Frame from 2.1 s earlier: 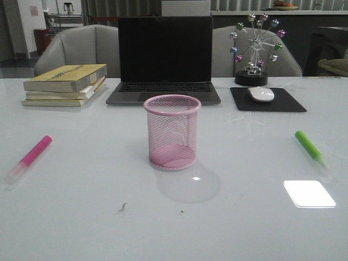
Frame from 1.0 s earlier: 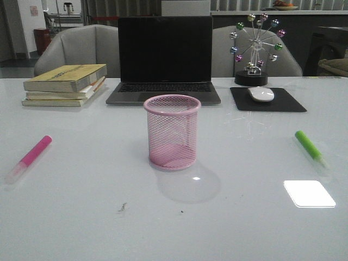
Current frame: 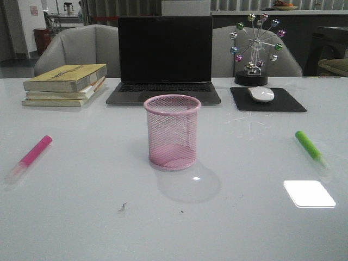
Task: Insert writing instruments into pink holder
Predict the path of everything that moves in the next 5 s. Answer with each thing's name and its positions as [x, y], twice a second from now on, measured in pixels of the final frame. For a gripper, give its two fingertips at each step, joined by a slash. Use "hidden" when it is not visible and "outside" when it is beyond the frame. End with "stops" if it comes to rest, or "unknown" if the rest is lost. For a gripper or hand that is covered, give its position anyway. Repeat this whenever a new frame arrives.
green highlighter pen: [312, 150] [312, 150] [312, 150] [312, 150] [312, 150] [312, 150] [312, 150] [313, 150] [313, 147] [275, 91] [224, 18]
robot's right gripper: outside outside outside outside [344, 65]/outside [313, 113]/[347, 114] [305, 140]/[337, 142] [301, 155]/[333, 157] [306, 154]/[323, 155] [300, 104]/[316, 105] [232, 7]/[247, 7]

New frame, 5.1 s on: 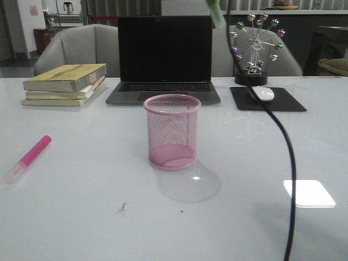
green highlighter pen: [212, 1] [175, 46] [164, 80] [166, 104] [169, 123] stops
robot's left gripper: outside outside outside outside outside outside outside outside outside outside/[16, 80] [25, 129]/[47, 130]
robot's right gripper: outside [167, 30]/[181, 31] [158, 73]/[172, 72] [156, 81]/[173, 79] [190, 51]/[209, 49] outside outside outside outside outside outside

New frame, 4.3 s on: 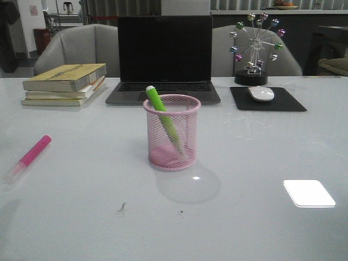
pink highlighter pen: [29, 159] [29, 159] [29, 159] [25, 157] [40, 99] [96, 57] [161, 20] [171, 60] [177, 89] [180, 112] [181, 122]
robot's left gripper: outside/[7, 61] [23, 114]/[45, 116] [27, 150]/[49, 152] [34, 153]/[47, 154] [47, 116]/[57, 117] outside outside [183, 43]/[195, 44] [178, 66]/[196, 67] [152, 8]/[175, 6] outside

